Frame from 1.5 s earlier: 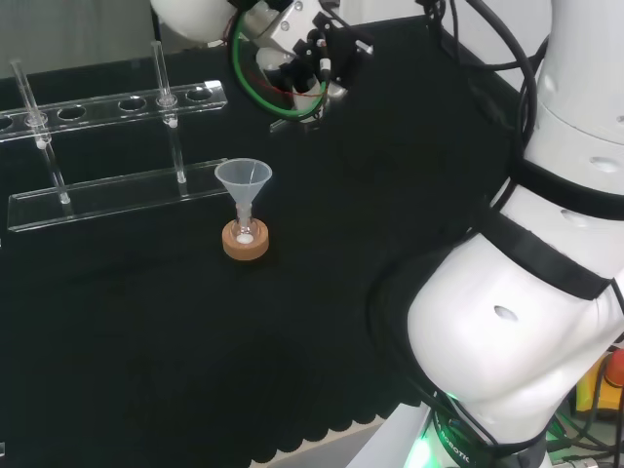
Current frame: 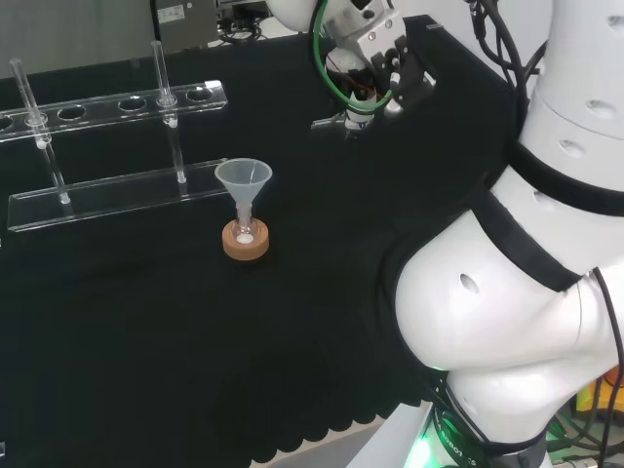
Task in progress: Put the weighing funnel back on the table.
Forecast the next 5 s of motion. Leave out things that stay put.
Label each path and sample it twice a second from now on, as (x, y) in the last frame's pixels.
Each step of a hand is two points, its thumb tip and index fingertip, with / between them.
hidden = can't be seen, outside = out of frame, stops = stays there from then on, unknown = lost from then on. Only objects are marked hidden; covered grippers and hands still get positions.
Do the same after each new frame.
glass weighing funnel: (338, 125) (334, 146) (331, 167) (333, 173) (336, 185) (337, 190) (339, 193) (338, 194) (338, 193) (338, 186) (338, 186)
robot hand: (352, 136)/(348, 115) (347, 156)/(342, 136) (341, 176)/(335, 158) (345, 183)/(339, 164) (348, 195)/(342, 176) (349, 200)/(343, 181) (351, 203)/(345, 184) (350, 204)/(344, 185) (348, 202)/(343, 183) (347, 193)/(342, 176) (346, 186)/(341, 169)

